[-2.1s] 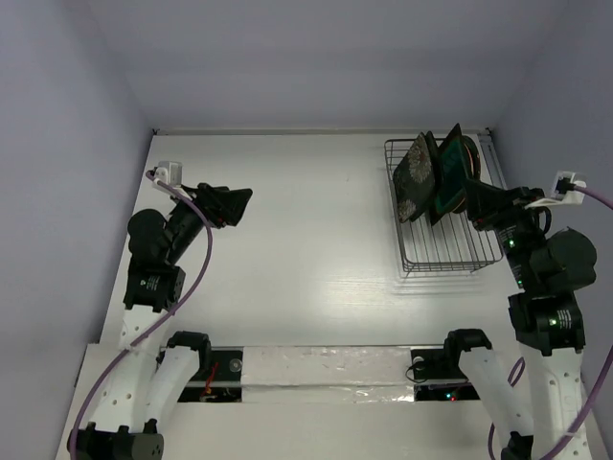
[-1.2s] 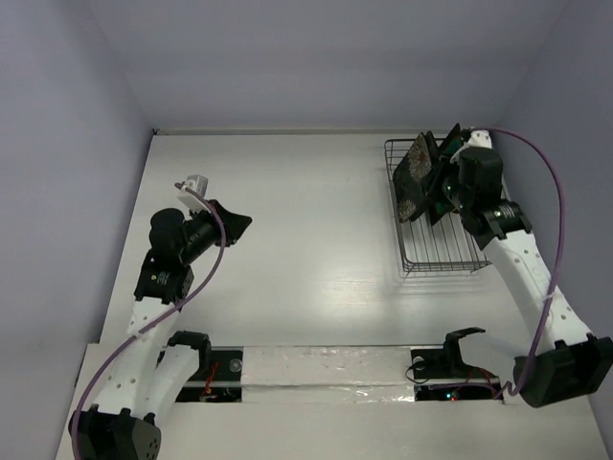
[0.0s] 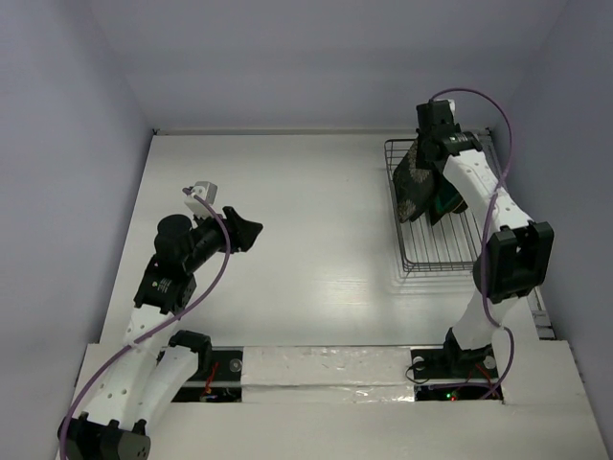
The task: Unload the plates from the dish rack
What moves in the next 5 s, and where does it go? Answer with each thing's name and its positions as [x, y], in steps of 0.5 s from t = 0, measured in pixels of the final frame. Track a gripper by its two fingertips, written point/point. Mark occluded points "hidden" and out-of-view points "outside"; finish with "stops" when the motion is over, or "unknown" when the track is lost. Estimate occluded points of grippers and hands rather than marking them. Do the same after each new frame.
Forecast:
black square floral plate: [414, 178] [410, 178] [408, 159] [299, 149] [244, 204] stops
left gripper: [227, 207]/[262, 226] [227, 207]/[262, 226] [230, 207]/[265, 226] [224, 208]/[260, 225] [213, 211]/[247, 225] stops
right gripper: [414, 163]/[427, 168] [406, 166]/[413, 169] [414, 147]/[420, 150] [323, 149]/[329, 159] [263, 198]/[269, 204] [256, 198]/[267, 206] [276, 188]/[280, 196] [416, 143]/[429, 152] [420, 159]/[435, 165] [422, 162]/[435, 167] [423, 159]/[430, 162]

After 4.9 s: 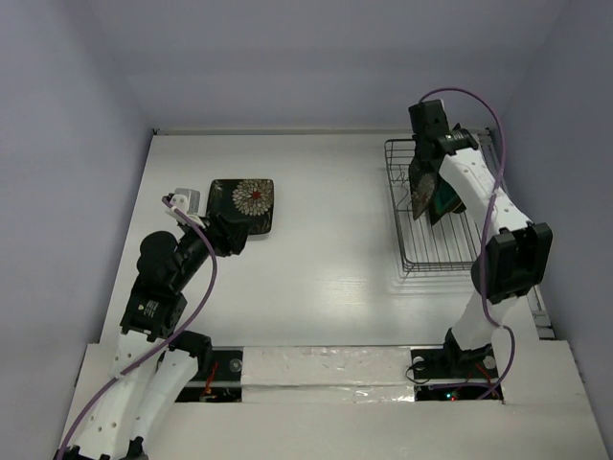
black square floral plate: [423, 175] [347, 175] [261, 179] [242, 197] [240, 202] [243, 206] stops
left gripper: [215, 212]/[250, 225] [206, 212]/[242, 222] [197, 212]/[234, 219] [197, 212]/[236, 219] [199, 212]/[237, 219] [199, 213]/[237, 219] [200, 214]/[238, 220] [205, 215]/[243, 222] stops
right gripper: [421, 163]/[428, 166] [358, 168]/[364, 173] [287, 179]/[293, 186] [267, 200]/[273, 207] [258, 195]/[270, 208] [262, 195]/[276, 206] [366, 176]/[371, 185] [447, 152]/[462, 159] [448, 157]/[464, 163] [452, 159]/[465, 164] [452, 163]/[462, 166]

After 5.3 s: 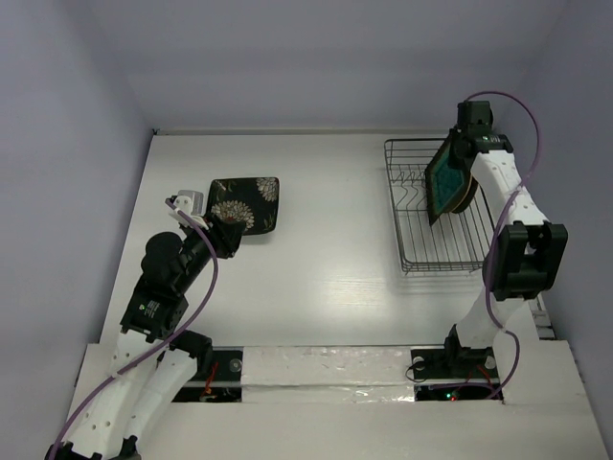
teal square plate with brown rim: [446, 176] [435, 154] [423, 128] [277, 173] [246, 200] stops
round beige bird plate: [457, 175] [450, 175] [444, 175] stops
wire dish rack: [442, 203] [430, 201] [422, 200] stops
right gripper: [452, 165]/[460, 168] [448, 155]/[455, 159] [443, 143]/[450, 149] [298, 172]/[306, 180] [265, 202]/[274, 209] [258, 196]/[278, 203] [324, 182]/[343, 190] [390, 169]/[408, 177] [429, 162]/[447, 170] [434, 164]/[449, 170] [438, 166]/[447, 170]

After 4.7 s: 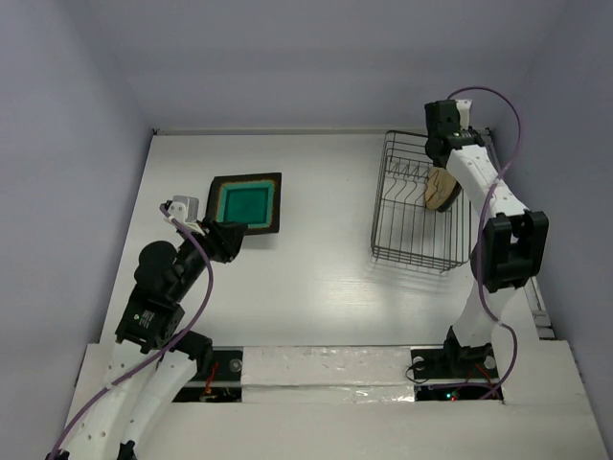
round beige bird plate: [444, 175] [444, 174] [443, 153] [333, 207] [283, 288] stops
round dark blue plate: [452, 174] [452, 174] [452, 174] [452, 174] [452, 174] [452, 174] [452, 174] [452, 174] [453, 176] [423, 179] [345, 183]
left gripper: [207, 218]/[247, 225] [207, 218]/[247, 225] [207, 218]/[247, 225] [205, 218]/[245, 224] [202, 217]/[243, 223] [203, 218]/[243, 223] [202, 219]/[242, 224] [197, 221]/[239, 224] [199, 224]/[241, 226] [205, 225]/[243, 227] [220, 222]/[245, 227]
right gripper: [436, 165]/[449, 170] [440, 166]/[447, 169] [449, 153]/[456, 157] [362, 198]/[370, 206] [306, 267]/[314, 272] [304, 265]/[313, 272] [347, 215]/[352, 229] [438, 178]/[452, 186] [443, 177]/[453, 182] [426, 178]/[434, 183] [375, 183]/[383, 192]

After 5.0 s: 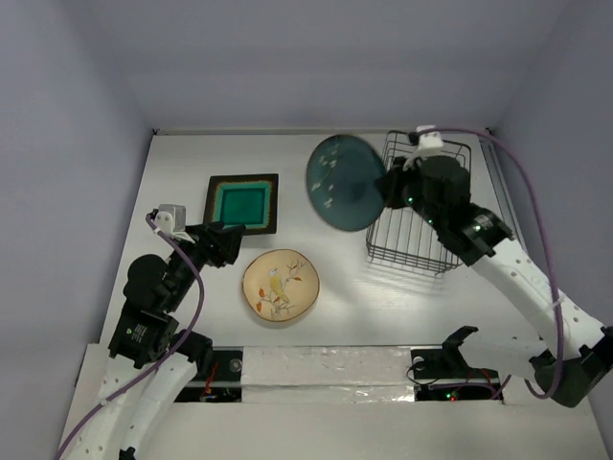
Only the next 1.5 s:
round dark blue plate: [346, 182] [287, 258] [278, 271] [284, 280]
right gripper: [375, 182]/[383, 192] [312, 247]/[321, 253] [299, 260]/[312, 264] [298, 269]/[321, 271]

